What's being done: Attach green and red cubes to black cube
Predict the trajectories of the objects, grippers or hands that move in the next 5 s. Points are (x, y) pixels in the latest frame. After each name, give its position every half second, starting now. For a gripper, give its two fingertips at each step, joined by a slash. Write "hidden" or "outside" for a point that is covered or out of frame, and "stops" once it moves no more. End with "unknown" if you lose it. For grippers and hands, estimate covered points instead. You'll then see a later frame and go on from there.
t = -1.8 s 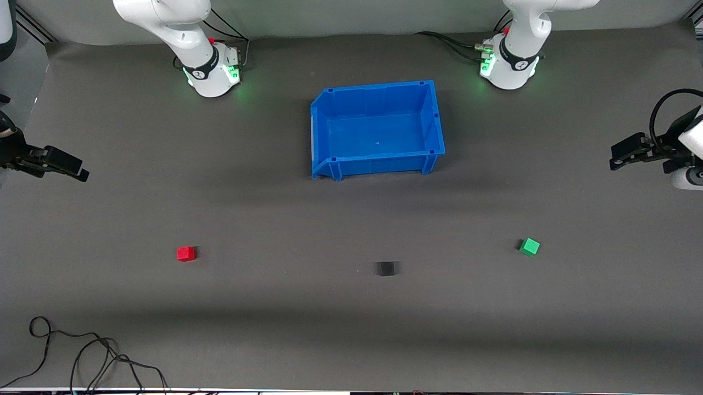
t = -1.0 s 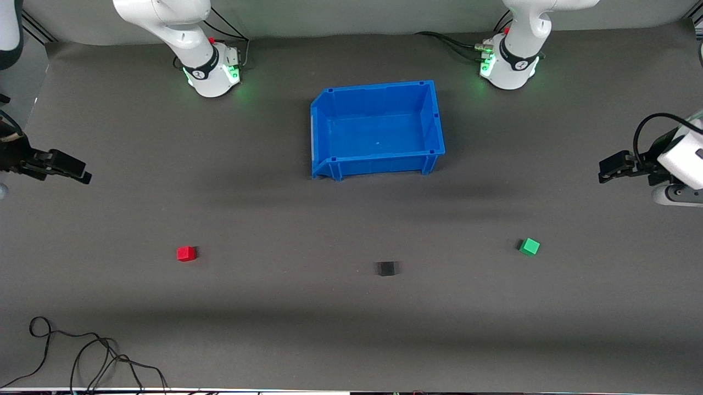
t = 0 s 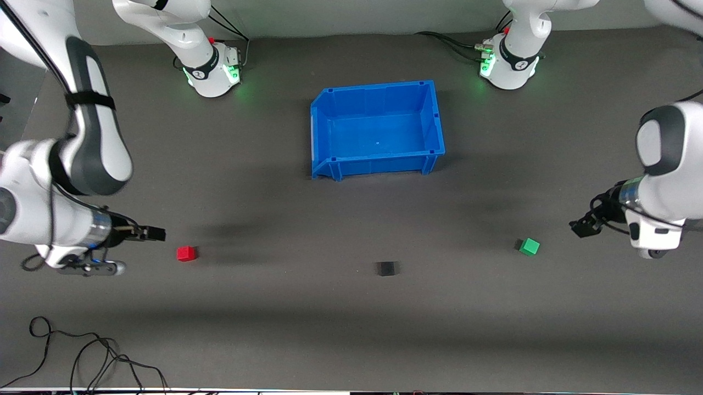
red cube: (187, 253) (187, 253) (187, 253) (187, 253) (192, 255) (197, 256) (216, 257) (254, 259) (293, 260) (318, 260) (338, 258)
green cube: (529, 247) (529, 247) (529, 247) (529, 247) (529, 248) (528, 249) (517, 252) (492, 255) (467, 259) (440, 261) (416, 262)
robot's left gripper: (575, 225)/(600, 199) (553, 250)/(569, 223) (538, 263)/(551, 238) (533, 264)/(543, 242) (529, 262)/(538, 243) (530, 259)/(536, 247) (536, 262)/(541, 251) (533, 272)/(534, 259) (476, 268)/(476, 254) (439, 272)/(438, 259) (419, 269)/(417, 256)
robot's right gripper: (130, 237)/(164, 238) (159, 247)/(188, 249) (170, 255)/(198, 256) (173, 257)/(200, 260) (180, 260)/(198, 261) (185, 261)/(196, 262) (205, 261)/(212, 269) (245, 263)/(248, 274) (292, 259)/(293, 272) (326, 254)/(326, 266) (335, 256)/(333, 269)

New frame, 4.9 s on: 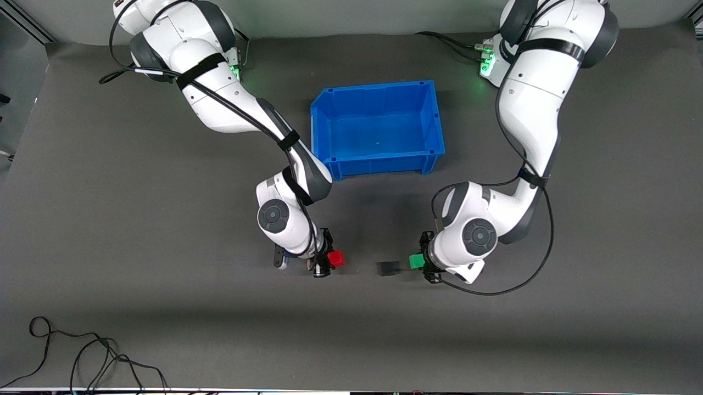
red cube: (335, 259) (351, 254) (363, 246) (366, 244) (367, 245) (364, 252) (359, 262) (362, 266) stops
green cube: (417, 261) (407, 266) (400, 265) (395, 263) stops
robot's left gripper: (423, 268)/(421, 256) (411, 274)/(409, 261) (404, 272)/(402, 260) (401, 272)/(400, 259) (397, 269)/(396, 256) (398, 268)/(396, 256) (398, 268)/(397, 256) (398, 269)/(397, 256) (400, 269)/(398, 257) (399, 272)/(397, 256) (407, 280)/(404, 250)
robot's right gripper: (334, 256)/(333, 268) (350, 251)/(348, 263) (362, 242)/(360, 254) (363, 241)/(361, 253) (365, 242)/(363, 254) (363, 249)/(360, 261) (359, 259)/(356, 271) (361, 265)/(358, 277) (366, 262)/(363, 274) (366, 254)/(361, 277) (365, 248)/(359, 277)

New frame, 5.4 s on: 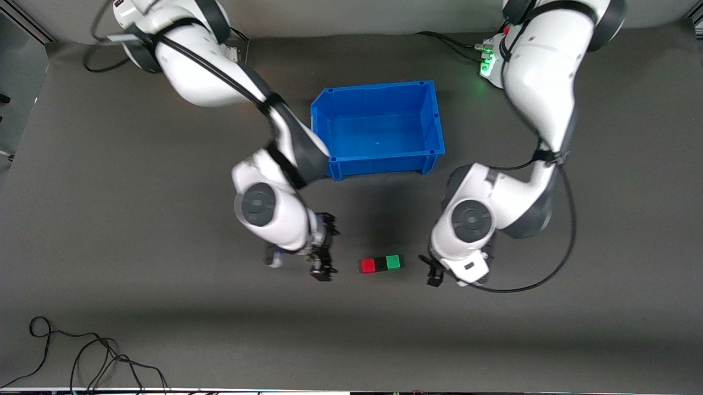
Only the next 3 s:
robot's left gripper: (434, 275)/(442, 243) (495, 241)/(521, 218) (547, 210)/(583, 195) (565, 178)/(609, 172) (602, 160)/(648, 154) (611, 153)/(658, 146) (621, 151)/(669, 146)
robot's right gripper: (335, 236)/(333, 270) (235, 189)/(250, 227) (114, 151)/(146, 174) (59, 170)/(101, 177) (66, 194)/(106, 198) (47, 183)/(89, 187) (52, 188)/(94, 192)

